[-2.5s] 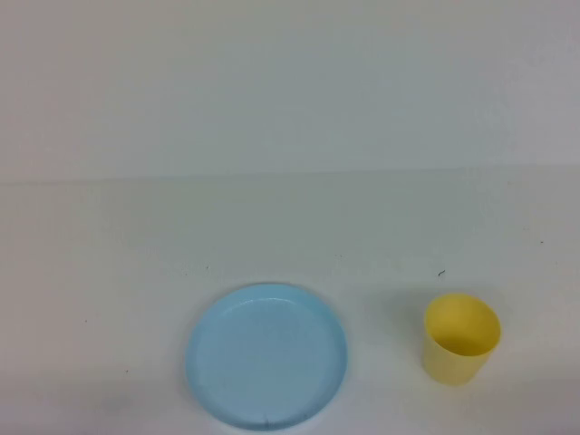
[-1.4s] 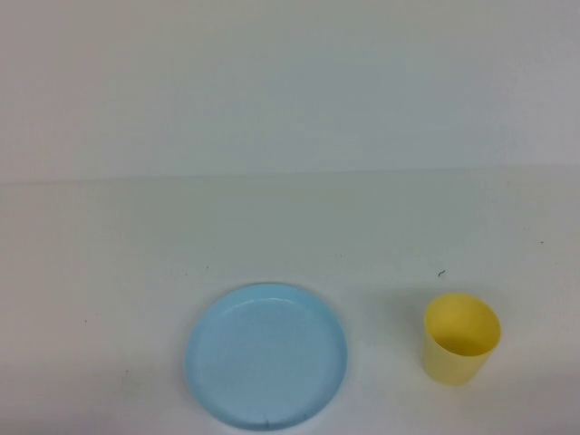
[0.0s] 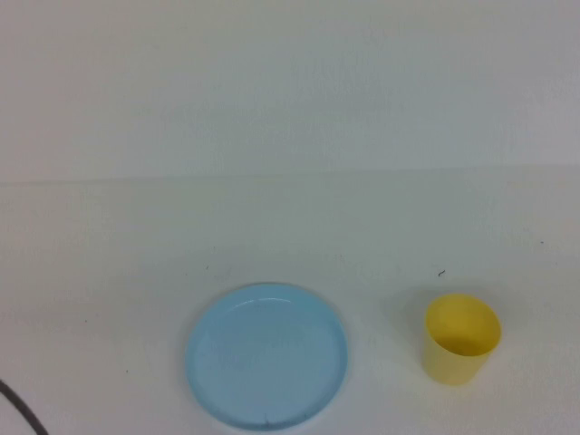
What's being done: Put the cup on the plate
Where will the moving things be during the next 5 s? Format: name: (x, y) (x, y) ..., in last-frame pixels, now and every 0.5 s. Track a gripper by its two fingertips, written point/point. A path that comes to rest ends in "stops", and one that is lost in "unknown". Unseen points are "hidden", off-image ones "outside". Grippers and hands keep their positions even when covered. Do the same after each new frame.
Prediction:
light blue plate: (266, 356) (266, 356) (266, 356) (266, 356) (266, 356) (267, 348) (269, 327) (318, 328) (350, 357) (352, 362) (352, 362)
yellow cup: (460, 339) (460, 339) (460, 339) (460, 339) (460, 339) (460, 339) (460, 339) (464, 339) (471, 340) (474, 339) (476, 338)
robot's left gripper: outside outside (90, 336)/(113, 339) (164, 307)/(202, 311) (182, 348)/(215, 354) (196, 348)/(202, 350) (209, 303)/(209, 303) (259, 291)/(259, 291) (291, 309)/(299, 312) (225, 197)/(230, 200) (99, 173)/(99, 173)
robot's right gripper: outside outside outside outside outside outside outside outside outside (556, 369)/outside (503, 325)/(539, 307)

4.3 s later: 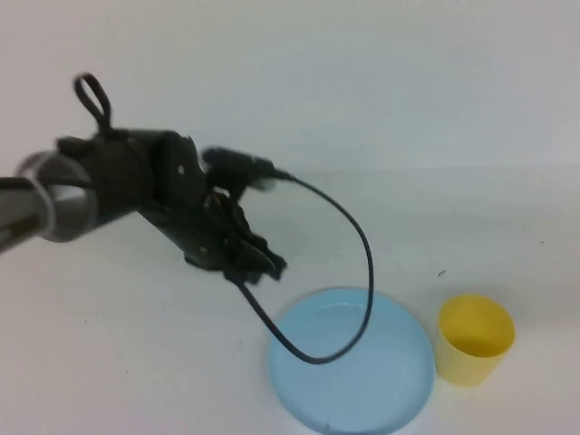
yellow cup: (474, 340) (475, 339) (476, 337) (448, 278) (366, 326) (348, 343) stops
robot's left gripper: (252, 273)/(272, 282) (156, 145)/(157, 146) (40, 202)/(40, 202) outside outside outside outside outside outside outside outside
robot's right gripper: outside (528, 335)/(567, 316) (484, 327)/(513, 313) (489, 268)/(491, 267) (354, 315)/(356, 313) (364, 327)/(366, 326) (360, 343)/(382, 322) (391, 245)/(421, 220) outside outside outside

